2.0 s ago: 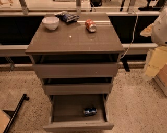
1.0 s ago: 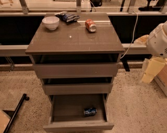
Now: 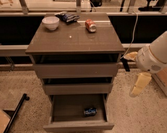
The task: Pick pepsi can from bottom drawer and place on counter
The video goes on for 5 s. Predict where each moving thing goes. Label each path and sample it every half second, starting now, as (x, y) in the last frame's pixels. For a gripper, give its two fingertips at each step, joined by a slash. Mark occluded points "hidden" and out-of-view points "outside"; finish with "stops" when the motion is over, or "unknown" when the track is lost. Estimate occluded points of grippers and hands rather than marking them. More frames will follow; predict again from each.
robot gripper: (124, 57)/(132, 96) (119, 65)/(129, 101) (116, 68)/(127, 103) (111, 70)/(122, 105) (105, 73)/(114, 105) (100, 76)/(106, 106) (97, 79)/(102, 108) (94, 84)/(99, 112) (93, 90)/(97, 116) (90, 94)/(94, 119) (89, 95)/(93, 119)

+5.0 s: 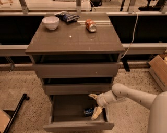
blue pepsi can: (90, 112) (90, 112) (90, 112) (90, 112) (90, 112) (90, 112) (90, 112) (89, 112) (90, 112) (92, 111) (95, 110)
robot gripper: (89, 95)/(93, 119) (89, 96)/(92, 119) (90, 96)/(91, 118) (90, 97)/(91, 118) (90, 98)/(90, 117) (89, 98)/(89, 117) (89, 103)/(88, 116) (88, 108)/(87, 115) (89, 108)/(88, 115) (91, 106)/(90, 115) (93, 105)/(94, 114)

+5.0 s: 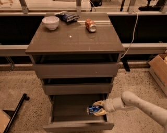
blue pepsi can: (95, 110) (99, 107) (101, 101) (102, 95) (103, 89) (100, 77) (97, 65) (95, 53) (94, 50) (91, 46) (89, 41)
robot gripper: (93, 105)/(94, 114) (96, 101)/(97, 112) (97, 95)/(99, 107) (98, 88)/(100, 101) (99, 82)/(101, 96) (96, 70)/(98, 84) (93, 58)/(96, 72) (90, 45)/(93, 60) (89, 43)/(92, 58) (87, 39)/(89, 53) (86, 35)/(88, 48)

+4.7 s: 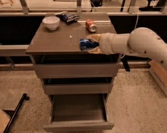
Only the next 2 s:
blue pepsi can: (89, 44) (89, 40) (89, 36) (89, 32) (90, 29)
robot gripper: (86, 37)/(88, 51) (86, 34)/(87, 47) (86, 30)/(87, 42) (87, 26)/(88, 39) (88, 22)/(88, 35)

